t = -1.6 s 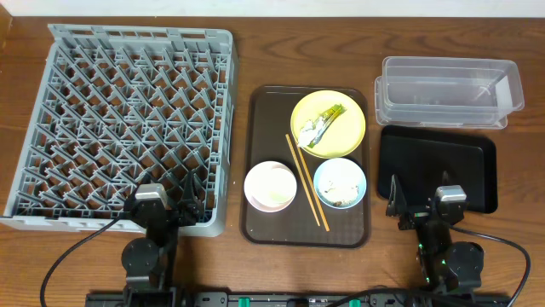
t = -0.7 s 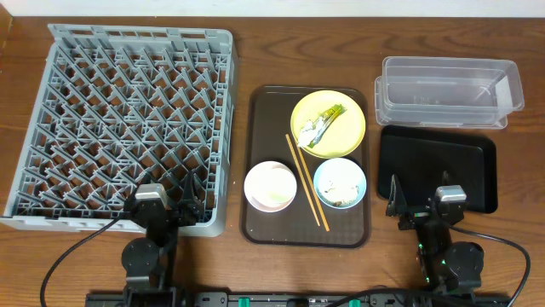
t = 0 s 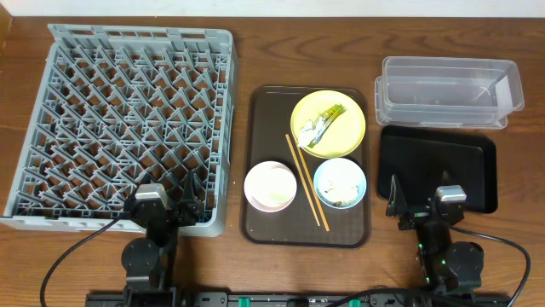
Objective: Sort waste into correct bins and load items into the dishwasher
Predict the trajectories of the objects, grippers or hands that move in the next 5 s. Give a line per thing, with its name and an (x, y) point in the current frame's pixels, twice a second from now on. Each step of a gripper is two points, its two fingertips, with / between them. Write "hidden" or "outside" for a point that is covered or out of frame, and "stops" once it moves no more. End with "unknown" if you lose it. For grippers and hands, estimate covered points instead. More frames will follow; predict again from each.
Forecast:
robot's left gripper: (150, 176)/(190, 173) (150, 176)/(190, 173) (150, 176)/(190, 173) (150, 176)/(190, 173) (150, 176)/(190, 173) (150, 176)/(190, 173) (150, 176)/(190, 173) (149, 182)/(188, 177) (148, 183)/(189, 177) (151, 185)/(192, 180) (149, 194)/(191, 188)
robot's right gripper: (395, 175)/(441, 173) (395, 175)/(441, 173) (395, 175)/(441, 173) (395, 175)/(441, 173) (395, 175)/(441, 173) (395, 175)/(441, 173) (396, 175)/(442, 173) (403, 171)/(449, 172) (394, 149)/(440, 148) (387, 136)/(433, 131) (340, 121)/(379, 113)

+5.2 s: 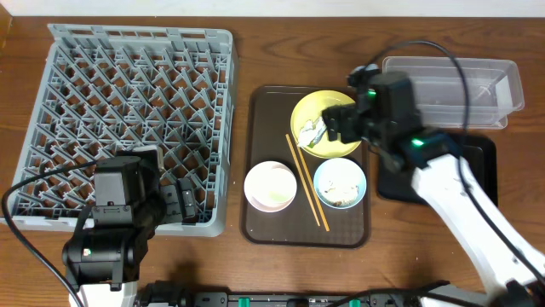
yellow-green snack wrapper: (321, 126) (321, 126) (321, 126) (351, 98) (382, 77) (417, 88) (439, 95) stops
robot's right gripper: (322, 112)/(358, 106) (296, 115)/(328, 112) (300, 126)/(324, 125) (319, 131)/(319, 131) (403, 85)/(403, 85) (436, 81)/(446, 93) (406, 85)/(431, 93) (333, 161)/(354, 154) (308, 193)/(319, 187) (316, 189)/(317, 189) (322, 179)/(322, 179)

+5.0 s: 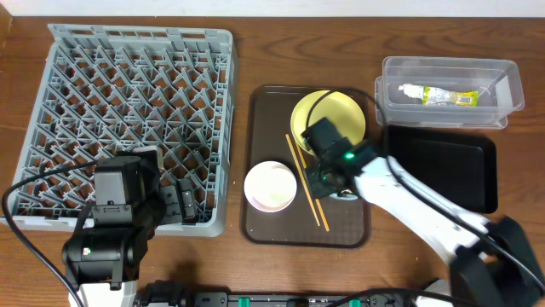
light blue bowl: (342, 176) (400, 149) (406, 157) (415, 155) (438, 153) (433, 151) (403, 140) (366, 131) (341, 127) (336, 129) (333, 129)
rice and food scraps: (342, 180) (400, 153) (411, 170) (416, 176) (426, 178) (433, 177) stops
robot's right gripper: (322, 179)/(322, 179) (379, 140)/(379, 140) (397, 147)/(397, 147) (413, 148)/(413, 148) (447, 147)/(447, 147) (444, 140)/(444, 140) (409, 131)/(409, 131) (347, 131)/(347, 131) (322, 136)/(322, 136) (313, 144)/(322, 140) (295, 149)/(309, 140)

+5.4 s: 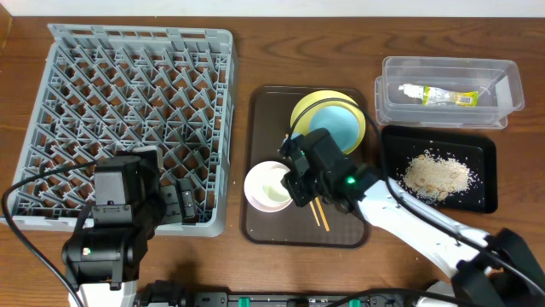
white cup: (274, 185) (289, 166) (304, 137) (306, 127) (302, 125) (302, 129) stops
robot's left gripper: (147, 193)/(190, 187) (149, 192)/(191, 187) (192, 162)/(226, 158) (268, 135)/(288, 143) (283, 126)/(300, 139) (285, 124)/(303, 137) (298, 124)/(311, 140) (303, 128)/(313, 143) (304, 130)/(313, 144) (304, 127)/(313, 144) (303, 121)/(313, 141)
robot's right gripper: (283, 182)/(292, 177) (296, 172)/(296, 172) (332, 121)/(332, 121) (315, 123)/(315, 123) (315, 119)/(315, 119) (314, 121)/(314, 121) (311, 127)/(311, 127) stops

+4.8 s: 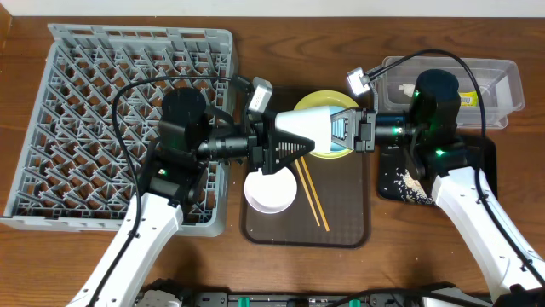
white cup: (304, 130) (302, 130) (300, 126) (272, 113) (211, 124) (165, 171) (161, 182) (162, 177) (166, 168) (167, 168) (167, 174)
robot's left gripper: (304, 123)/(314, 143) (300, 118)/(310, 137) (298, 116)/(307, 134) (266, 108)/(278, 120) (196, 125)/(216, 121) (142, 187)/(169, 173) (143, 186)/(169, 172) (138, 178)/(165, 164) (146, 165)/(172, 152) (149, 181)/(175, 168) (149, 188)/(175, 176)
robot's right gripper: (311, 127)/(311, 127) (311, 127)/(311, 127) (311, 128)/(311, 127) (311, 127)/(312, 126) (335, 141)/(346, 143) (366, 143)/(381, 143) (368, 145)/(383, 144) stops

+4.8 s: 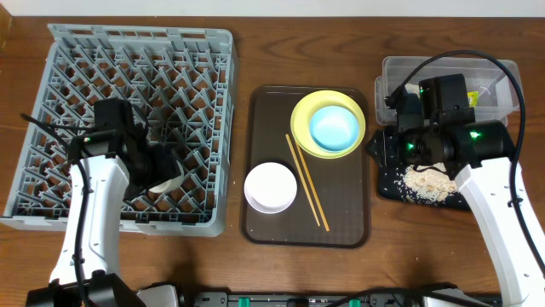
pale pink bowl: (270, 187) (270, 187) (270, 187) (270, 187) (270, 187) (270, 187) (269, 186) (267, 184) hidden hidden (188, 114)
robot's left gripper: (148, 184)/(175, 171) (149, 185)/(175, 173) (143, 181)/(179, 164) (159, 158)/(200, 146) (256, 158)/(297, 169) (279, 182)/(309, 194) (285, 195)/(295, 200) (287, 195)/(288, 195) (277, 147)/(278, 147) (213, 109)/(214, 109) (190, 102)/(190, 101)
robot's right gripper: (368, 147)/(384, 147) (368, 148)/(384, 147) (367, 150)/(385, 149) (387, 147)/(426, 149) (397, 150)/(440, 156) stops

